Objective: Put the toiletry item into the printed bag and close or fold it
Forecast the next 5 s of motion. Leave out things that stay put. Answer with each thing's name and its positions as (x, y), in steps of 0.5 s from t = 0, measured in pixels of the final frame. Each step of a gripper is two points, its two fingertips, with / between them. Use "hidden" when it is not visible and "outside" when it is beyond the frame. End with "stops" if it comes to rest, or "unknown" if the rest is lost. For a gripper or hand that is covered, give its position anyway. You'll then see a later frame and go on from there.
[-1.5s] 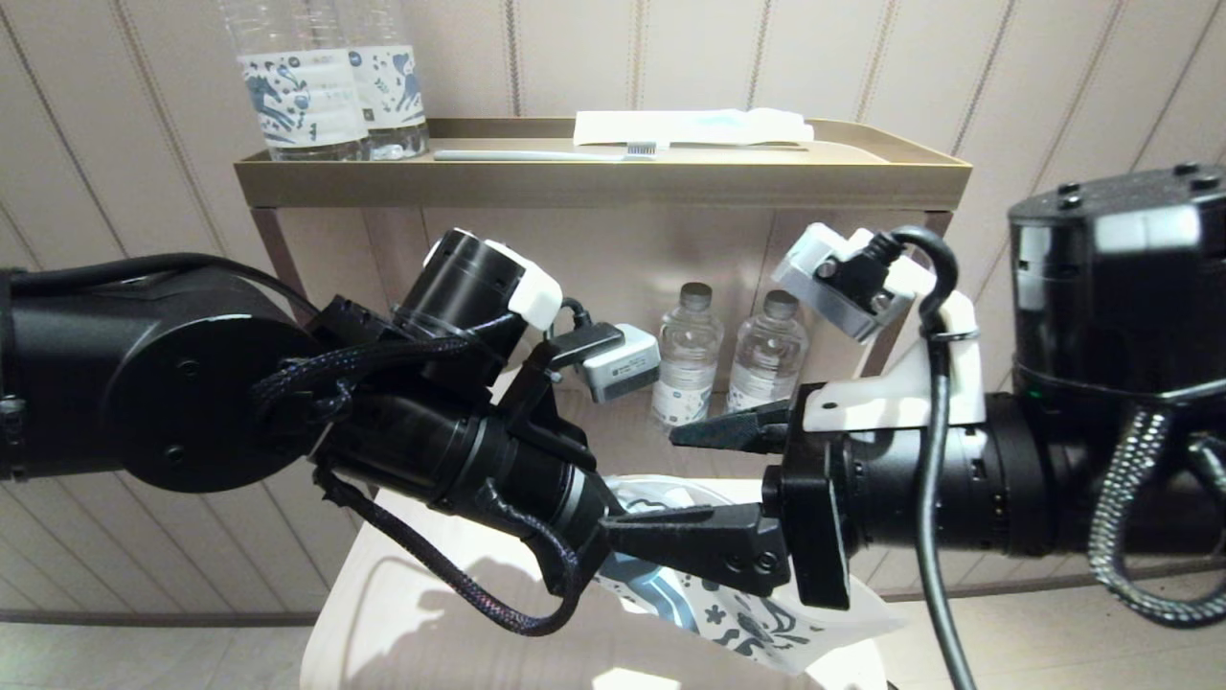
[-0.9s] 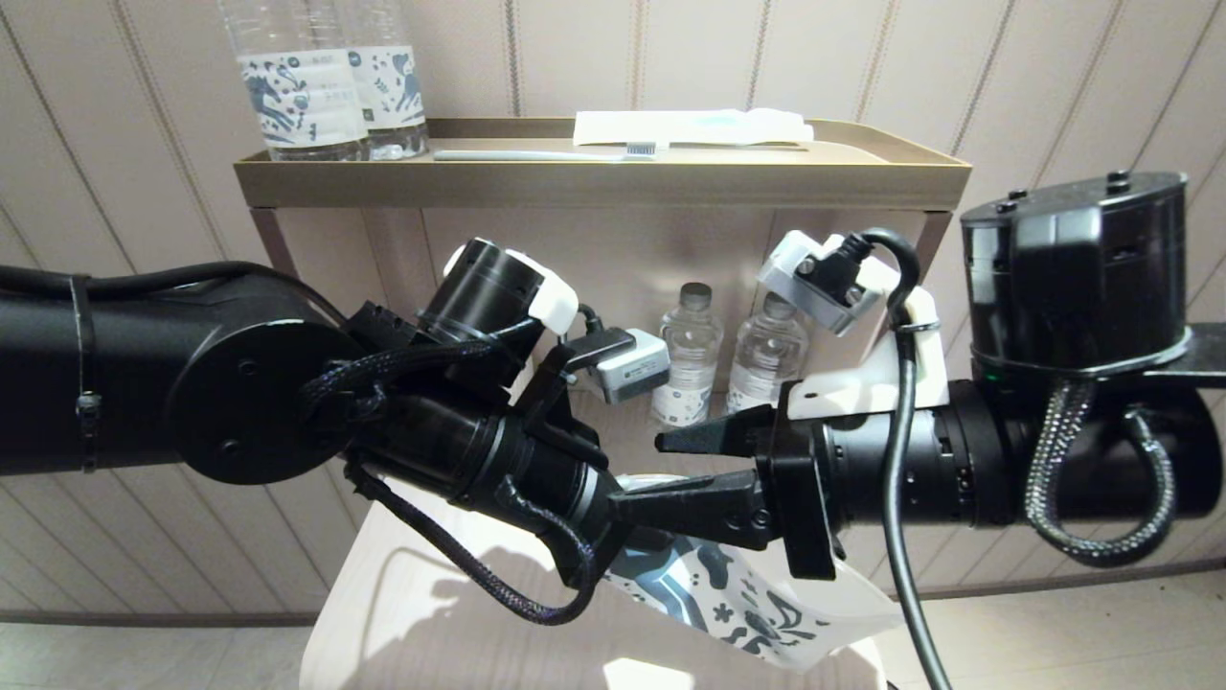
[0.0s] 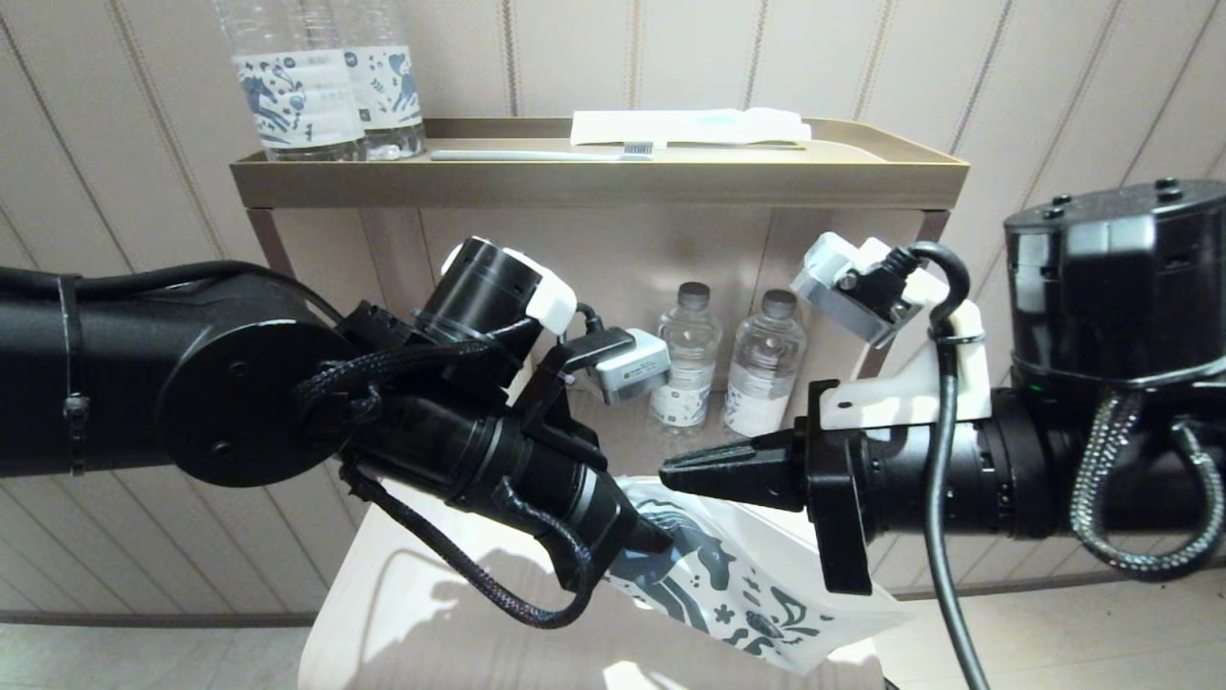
white bag with blue print: (734, 575) (734, 577) (735, 579) (736, 581) (736, 581) (738, 581) (741, 583) (742, 587) (745, 589) (748, 592) (751, 600)
robot's right gripper: (663, 473)/(664, 470) (656, 503)/(672, 470) (630, 531)/(669, 453) (613, 533)/(663, 442) (612, 521)/(657, 441) (637, 487)/(639, 484) (636, 494)/(638, 491) (628, 503)/(630, 499) (615, 517)/(635, 471) (604, 538)/(641, 458) (617, 512)/(639, 462)

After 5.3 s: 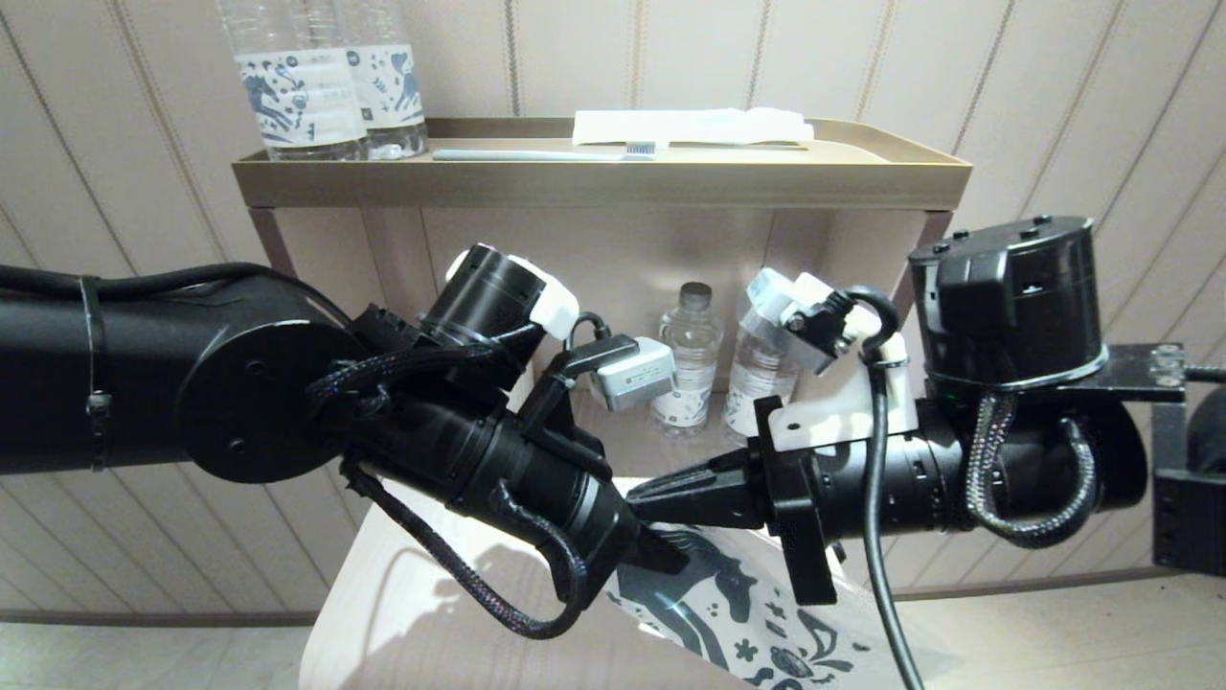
white bag with blue print: (753, 604) (751, 606) (761, 629) (761, 633) (755, 626) (754, 623) (752, 619) (750, 614) (747, 624) (746, 626) (738, 600)
robot's left gripper: (677, 559)/(679, 562) (678, 561)/(680, 564) (683, 589)/(685, 592) (684, 589)/(685, 592) (680, 584)/(682, 587) (677, 583)/(679, 585) (674, 579)/(676, 581) (672, 577)/(673, 580) (672, 576)/(674, 579) (671, 577)/(673, 579) (657, 560)/(659, 562)
robot's right gripper: (632, 499)/(633, 495) (633, 508)/(634, 504) (632, 496)/(633, 492) (627, 512)/(630, 497) (618, 552)/(633, 476) (627, 565)/(639, 467) (626, 593)/(635, 481) (628, 599)/(630, 493) (633, 549)/(633, 537) (640, 548)/(639, 544) (649, 522)/(649, 519)

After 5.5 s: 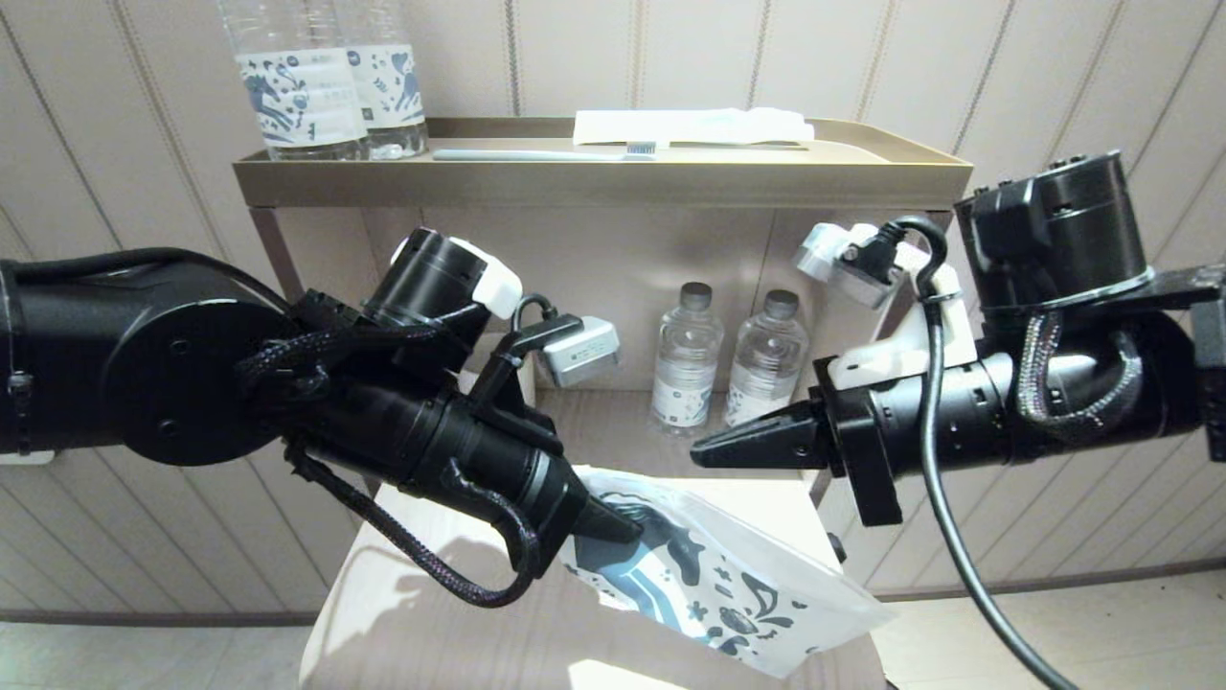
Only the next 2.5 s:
white bag with blue print: (718, 567) (688, 547) (658, 526) (646, 514) stops
robot's left gripper: (628, 526)/(629, 528) (581, 504)/(583, 506) (580, 481)/(581, 483) stops
robot's right gripper: (697, 452)/(698, 449) (728, 484)/(738, 454) (744, 559)/(749, 476) (745, 568)/(747, 467) (731, 600)/(732, 492) (703, 606)/(710, 500)

